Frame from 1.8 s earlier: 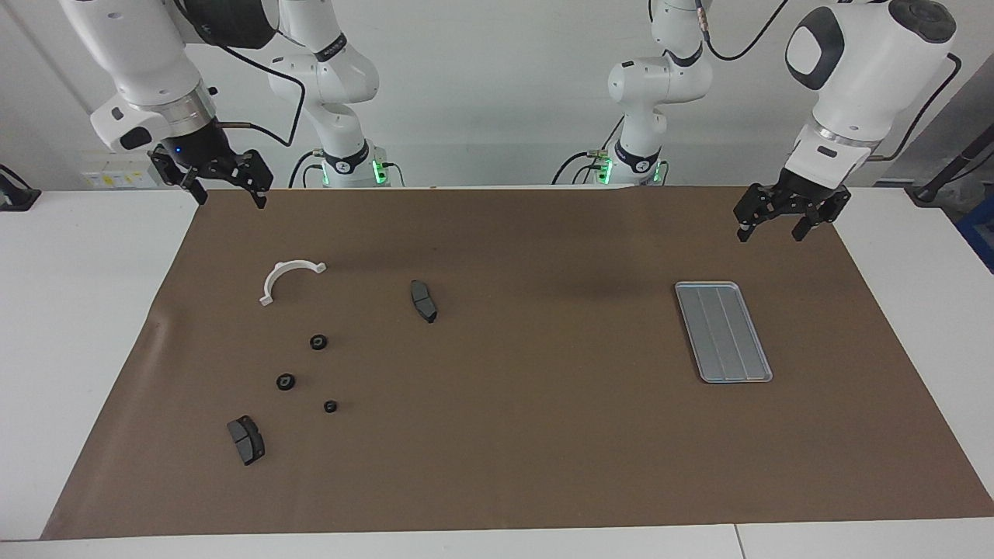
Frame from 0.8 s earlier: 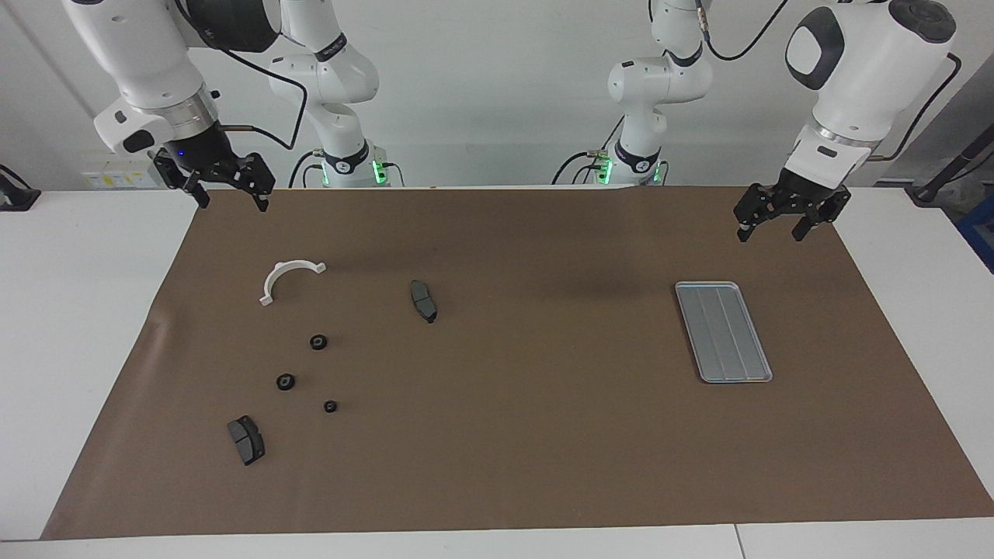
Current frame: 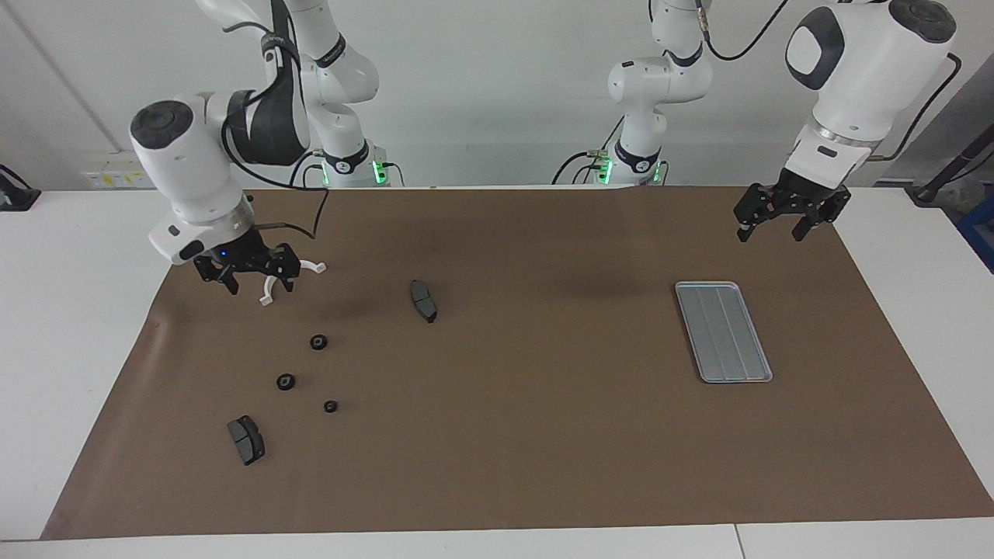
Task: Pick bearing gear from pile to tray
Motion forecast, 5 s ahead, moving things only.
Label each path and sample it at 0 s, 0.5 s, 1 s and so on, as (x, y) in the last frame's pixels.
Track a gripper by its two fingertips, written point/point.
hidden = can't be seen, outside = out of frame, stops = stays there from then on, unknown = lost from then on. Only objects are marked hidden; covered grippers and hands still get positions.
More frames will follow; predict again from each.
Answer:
black bearing gear: (318, 342) (318, 342) (318, 342) (318, 342) (318, 342) (318, 342) (319, 341) (323, 336) (331, 330) (426, 319) (492, 314)
robot's right gripper: (237, 289)/(288, 287) (285, 335)/(330, 329) (292, 343)/(336, 336) (302, 341)/(334, 336) (305, 341)/(332, 336) (305, 344)/(331, 340) (306, 344)/(329, 340) (310, 344)/(326, 341) (322, 331)/(339, 331) (422, 316)/(439, 317) (508, 315)/(524, 317)

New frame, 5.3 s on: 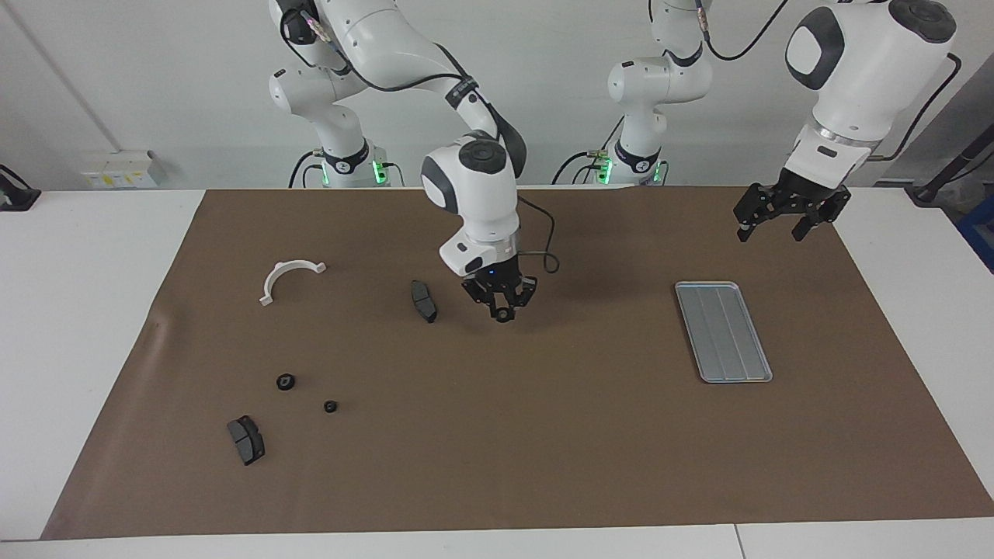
black bearing gear: (503, 314) (528, 318) stops
robot's left gripper: (746, 237)/(797, 235) (742, 236)/(794, 235) (740, 234)/(792, 233) (739, 234)/(790, 233) (722, 237)/(773, 236) (654, 271)/(703, 269) (603, 317)/(650, 314) (543, 340)/(587, 336) (516, 330)/(557, 326) (510, 326)/(550, 322) (509, 326)/(545, 323)
robot's right gripper: (523, 320)/(538, 321) (514, 320)/(542, 323) (465, 316)/(509, 325) (351, 324)/(401, 332) (273, 333)/(326, 337) (211, 335)/(264, 336) (211, 357)/(262, 357) (241, 382)/(288, 380) (260, 386)/(306, 382) (269, 385)/(300, 382) (276, 386)/(294, 384)

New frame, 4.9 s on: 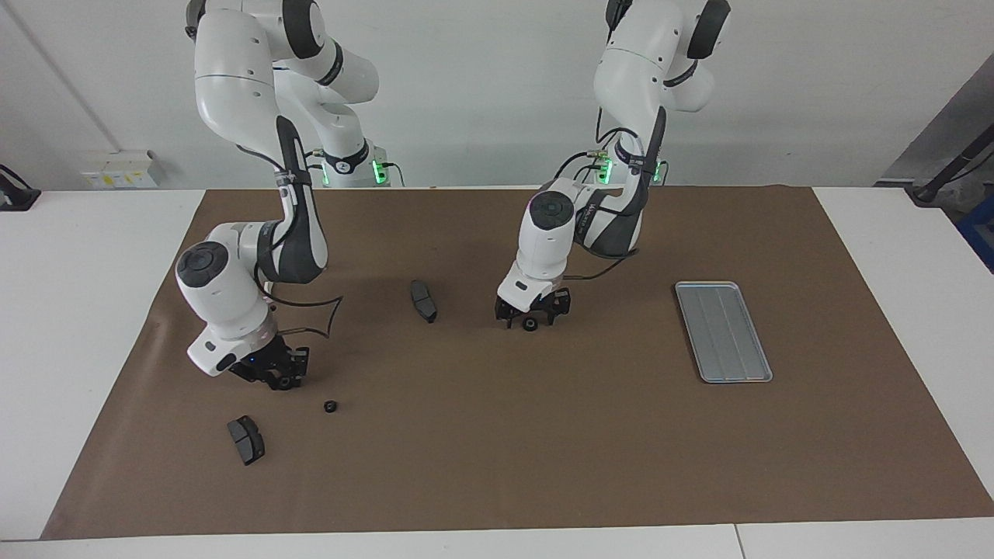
black bearing gear: (530, 323) (530, 323) (533, 324) (556, 333) (618, 342) (702, 339) (722, 338) stops
black bearing gear: (286, 380) (283, 382) (283, 359) (339, 331) (405, 325) (482, 323) (520, 328) stops
robot's left gripper: (509, 326)/(547, 322) (515, 327)/(539, 325) (520, 326)/(535, 325) (540, 333)/(555, 331) (650, 346)/(666, 345) (723, 337)/(740, 338) (714, 336)/(731, 336) (703, 335)/(740, 337) (628, 339)/(663, 335) (555, 330)/(591, 327) (512, 335)/(545, 332)
robot's right gripper: (274, 386)/(296, 383) (273, 386)/(290, 384) (268, 348)/(286, 347) (333, 327)/(351, 328) (429, 327)/(446, 330) (499, 327)/(514, 331) (511, 328)/(531, 333) (473, 327)/(514, 340) (356, 349)/(406, 353) (303, 385)/(351, 377) (311, 400)/(358, 392)

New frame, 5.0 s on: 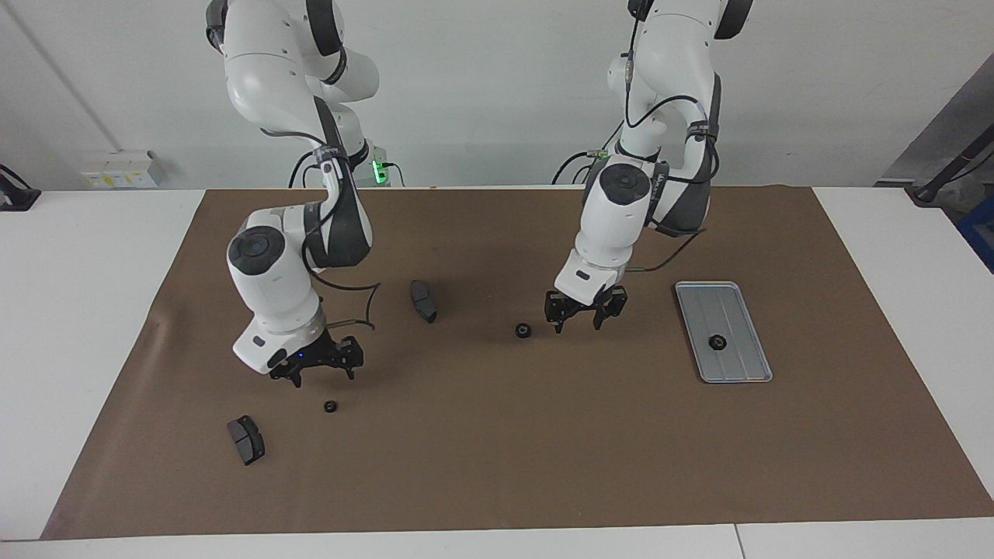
black bearing gear: (523, 331) (523, 331) (523, 331) (523, 331) (521, 332) (549, 340) (663, 351) (716, 330) (724, 318) stops
small black bearing gear: (329, 407) (329, 407) (329, 407) (329, 407) (329, 407) (329, 407) (330, 406) (357, 393) (439, 359) (498, 339) (522, 329)
robot's left gripper: (513, 335)/(546, 332) (503, 329)/(533, 326) (504, 328)/(532, 324) (506, 327)/(529, 325) (512, 327)/(524, 326) (555, 348)/(568, 345) (667, 346)/(680, 345) (711, 317)/(724, 319) (730, 304)/(742, 306) (717, 301)/(757, 308) (672, 314)/(715, 314)
robot's right gripper: (312, 400)/(358, 391) (303, 403)/(348, 396) (313, 408)/(339, 404) (314, 417)/(339, 413) (317, 414)/(341, 410) (317, 412)/(341, 408) (322, 411)/(334, 409) (328, 401)/(339, 400) (402, 362)/(414, 362) (508, 340)/(519, 342) (524, 326)/(535, 328)

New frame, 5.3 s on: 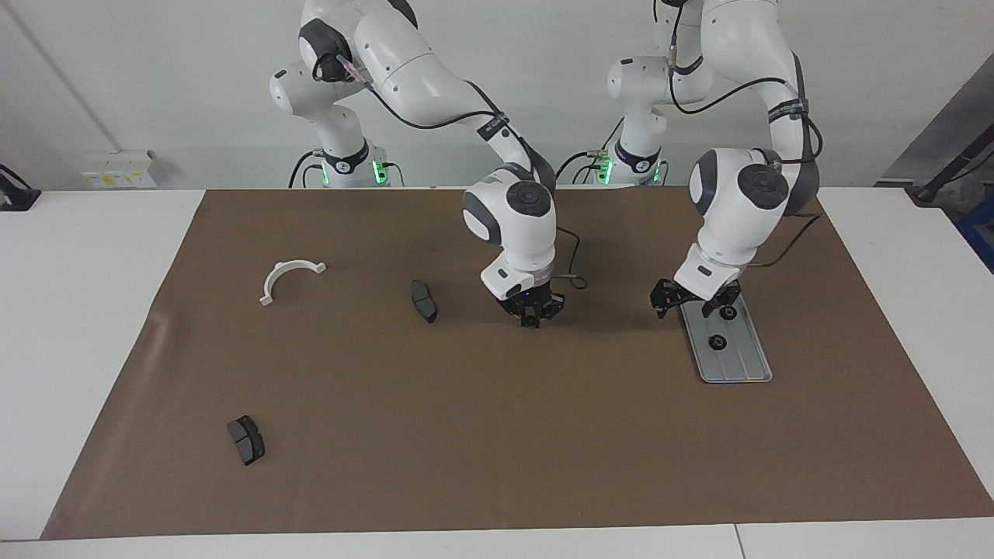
small black bearing gear: (531, 321) (531, 321) (531, 321) (531, 321) (531, 321) (531, 321) (531, 321) (531, 321) (533, 323) (574, 329) (627, 337)
robot's left gripper: (644, 318)/(685, 314) (587, 325)/(623, 319) (524, 329)/(553, 323) (520, 329)/(545, 325) (520, 328)/(543, 324) (520, 327)/(539, 324) (522, 327)/(538, 324) (525, 327)/(536, 325) (526, 327)/(536, 325) (559, 342)/(570, 340) (674, 337)/(685, 336)
robot's right gripper: (516, 324)/(539, 327) (438, 337)/(484, 344) (337, 333)/(388, 342) (250, 304)/(304, 312) (202, 252)/(259, 259) (179, 223)/(238, 228) (191, 225)/(249, 230) (199, 221)/(256, 224) stops

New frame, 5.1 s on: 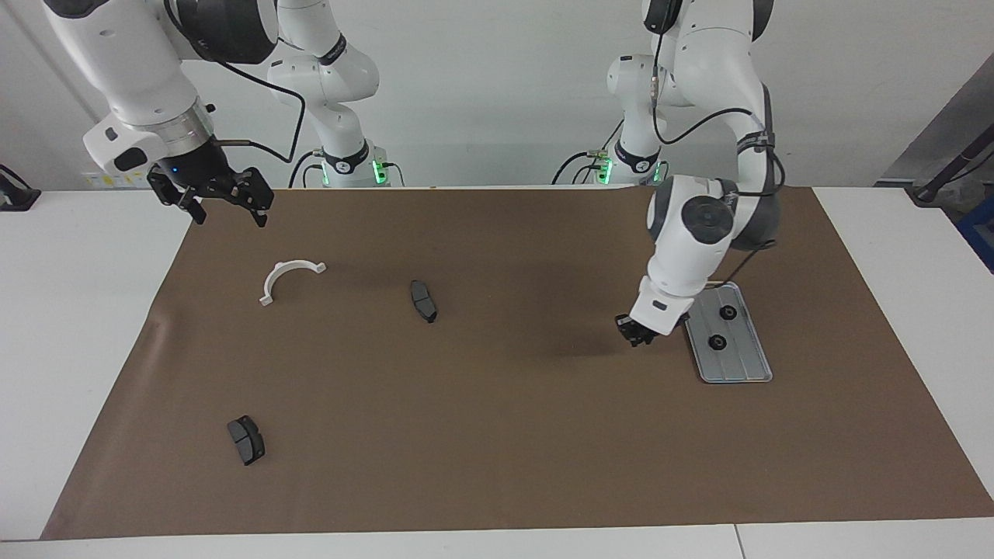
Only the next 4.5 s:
small black bearing gear: (640, 339) (699, 326) (699, 310) stops
robot's left gripper: (692, 333)/(703, 332) (704, 309)/(715, 310) (699, 306)/(716, 308) (703, 297)/(748, 301) (734, 245)/(786, 249) (750, 208)/(805, 212) (746, 221)/(800, 221) stops

